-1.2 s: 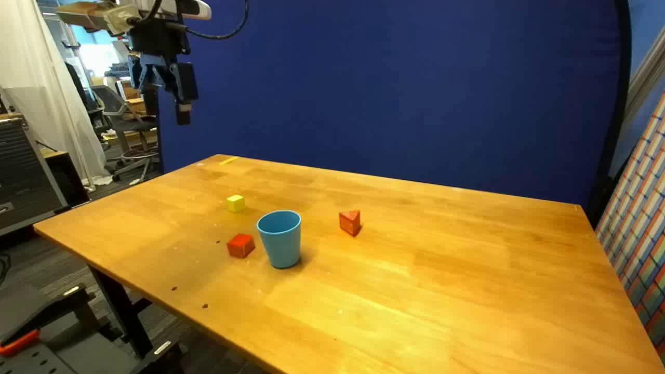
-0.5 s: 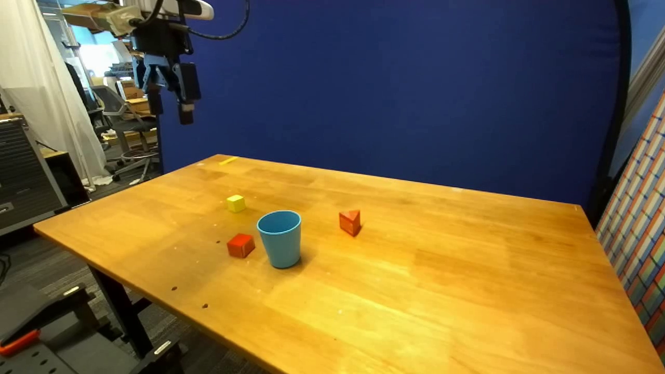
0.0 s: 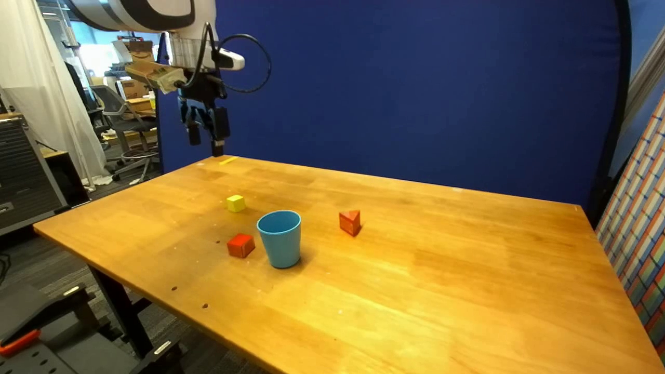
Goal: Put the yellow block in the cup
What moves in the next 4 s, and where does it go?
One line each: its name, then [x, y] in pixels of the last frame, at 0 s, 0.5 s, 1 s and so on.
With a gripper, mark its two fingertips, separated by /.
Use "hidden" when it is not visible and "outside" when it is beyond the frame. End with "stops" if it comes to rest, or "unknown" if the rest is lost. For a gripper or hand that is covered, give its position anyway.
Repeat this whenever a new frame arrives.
yellow block: [236, 204] [236, 204] [236, 204] [236, 204] [233, 202] [237, 198] [250, 170] [249, 178] [258, 199]
gripper: [219, 156]/[197, 146] [239, 188]/[221, 177] [255, 207]/[240, 197] [242, 213]/[232, 199] [232, 212]/[229, 203] [235, 207]/[234, 202] [249, 180]/[250, 174] [246, 188]/[251, 179] [254, 213]/[262, 203]

